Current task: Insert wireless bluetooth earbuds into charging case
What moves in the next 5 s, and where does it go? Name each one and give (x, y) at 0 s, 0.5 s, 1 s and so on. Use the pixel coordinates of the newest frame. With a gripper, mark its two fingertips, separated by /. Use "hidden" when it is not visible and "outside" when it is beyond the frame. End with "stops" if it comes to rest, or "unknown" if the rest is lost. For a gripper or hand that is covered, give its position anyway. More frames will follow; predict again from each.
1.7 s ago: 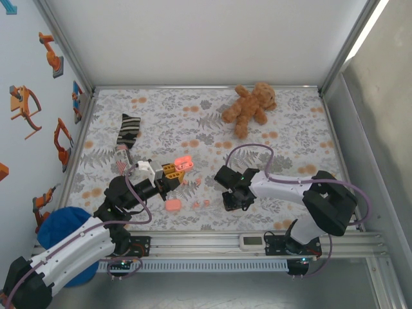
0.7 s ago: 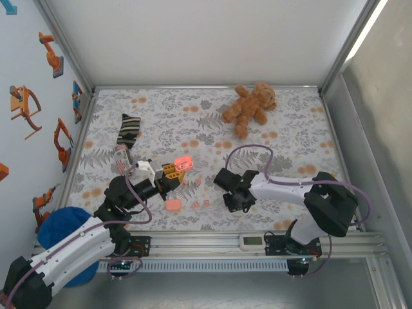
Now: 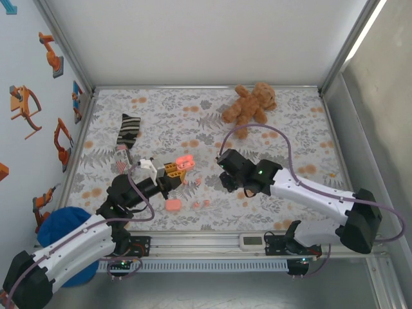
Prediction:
pink charging case: (185, 162) (190, 155) (194, 149) (195, 148) (196, 148) stops
robot's left gripper: (183, 167)/(185, 171) (188, 159)/(190, 162) (193, 154)/(195, 157) (195, 154)/(197, 157) stops
robot's right gripper: (223, 177)/(228, 175) (215, 150)/(219, 146) (206, 143)/(210, 139) (201, 142)/(205, 138) (200, 143)/(204, 139) (200, 143)/(204, 139) (200, 145)/(204, 141) (198, 147)/(203, 142) (195, 145)/(204, 136) (202, 139)/(213, 130) (218, 139)/(230, 134)

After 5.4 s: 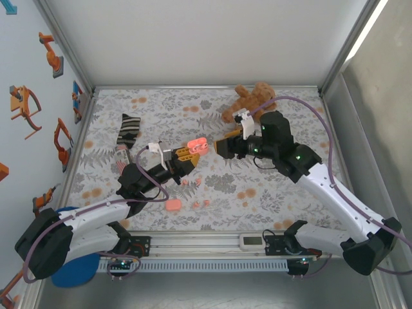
pink charging case: (198, 146) (198, 146) (198, 146) (198, 147) (198, 148) (199, 150) (200, 151) (201, 151) (202, 153) (204, 156) (205, 159)
robot's left gripper: (197, 152)/(199, 155) (197, 152)/(199, 155) (197, 152)/(199, 155) (197, 152)/(199, 155) (197, 152)/(199, 156) (199, 156)/(200, 159) (199, 156)/(201, 160) (200, 157)/(201, 160) (201, 156)/(202, 160) (202, 157)/(203, 161) (204, 162)/(205, 166)
robot's right gripper: (214, 142)/(224, 136) (210, 140)/(220, 135) (208, 141)/(218, 136) (207, 142)/(217, 137) (210, 142)/(222, 134) (209, 145)/(219, 135) (205, 150)/(210, 141) (203, 153)/(207, 145) (204, 153)/(207, 146) (207, 153)/(210, 144) (216, 163)/(220, 145)

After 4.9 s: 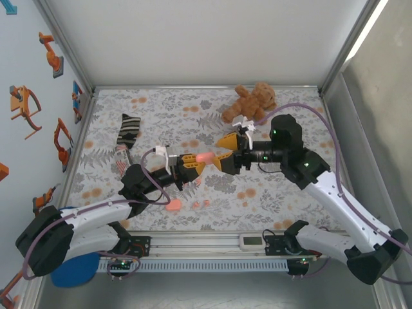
pink charging case: (205, 158) (205, 162) (205, 164) (204, 162) (214, 147) (219, 143) (218, 148) (216, 154) (216, 158) stops
robot's left gripper: (203, 160)/(204, 164) (204, 166)/(205, 170) (203, 167)/(204, 172) (200, 161)/(203, 172) (175, 155)/(187, 175) (148, 161)/(166, 175) (147, 164)/(166, 176) (146, 164)/(165, 176) (146, 165)/(165, 175) (148, 165)/(168, 173) (149, 166)/(170, 172)
robot's right gripper: (212, 158)/(217, 143) (209, 168)/(211, 155) (206, 169)/(206, 163) (205, 165)/(206, 161) (214, 147)/(216, 144) (220, 141)/(223, 141) (217, 146)/(219, 147) (216, 156)/(218, 157) (218, 154)/(224, 156) (222, 154)/(232, 155) (225, 151)/(240, 148)

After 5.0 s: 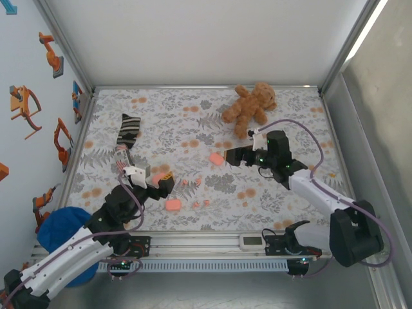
pink charging case: (173, 205) (173, 205) (173, 205) (173, 205) (173, 205) (173, 205) (173, 205) (173, 206) (176, 202) (194, 183) (202, 166)
robot's left gripper: (149, 166)/(170, 172) (146, 168)/(166, 169) (136, 166)/(155, 163) (135, 169)/(153, 165) (132, 171)/(150, 166) (132, 172)/(150, 167) (131, 172)/(150, 167) (131, 172)/(149, 167) (132, 172)/(150, 167) (138, 166)/(155, 163) (151, 162)/(164, 161)
robot's right gripper: (225, 151)/(239, 149) (227, 157)/(241, 148) (212, 179)/(222, 161) (191, 199)/(196, 175) (177, 207)/(178, 186) (175, 213)/(174, 193) (174, 212)/(173, 196) (174, 211)/(174, 201) (177, 205)/(177, 196) (189, 182)/(190, 171) (200, 168)/(202, 158)

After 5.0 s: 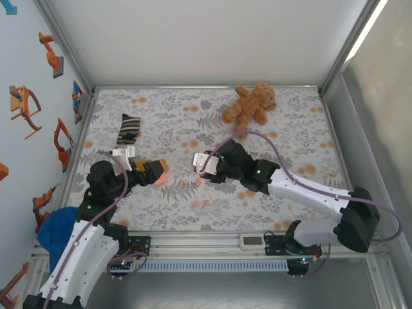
pink charging case: (202, 166) (202, 161) (202, 159) (202, 157) (202, 156) (201, 155) (200, 154) (194, 153) (187, 152) stops
robot's left gripper: (151, 162)/(164, 161) (165, 161)/(175, 165) (178, 159)/(187, 163) (192, 158)/(198, 163) (198, 159)/(202, 162) (199, 159)/(201, 161) (197, 157)/(199, 158) (192, 157)/(194, 160) (185, 153)/(187, 157) stops
robot's right gripper: (200, 168)/(202, 157) (201, 164)/(203, 153) (200, 163)/(203, 152) (201, 161)/(203, 150) (201, 162)/(203, 151) (201, 161)/(204, 150) (201, 168)/(210, 141) (216, 165)/(230, 142) (206, 159)/(214, 139) (198, 157)/(204, 137) (193, 156)/(198, 136)

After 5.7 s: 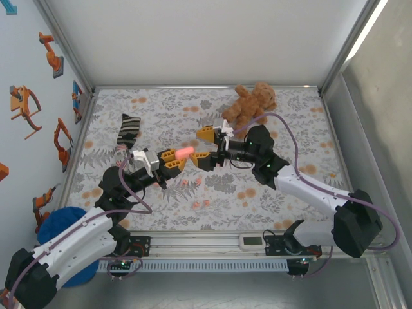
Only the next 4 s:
pink charging case: (184, 153) (183, 154) (182, 155) (177, 159) (171, 163) (167, 167) stops
robot's left gripper: (183, 155)/(185, 159) (182, 156)/(185, 161) (181, 158)/(183, 163) (177, 161)/(179, 165) (169, 167)/(171, 171) (164, 171)/(167, 175) stops
robot's right gripper: (191, 154)/(196, 134) (190, 147)/(197, 128) (193, 146)/(200, 126) (198, 147)/(209, 132) (201, 160)/(212, 151) (195, 182)/(204, 179) (192, 198)/(198, 195) (190, 200)/(195, 198) (191, 203)/(196, 200)

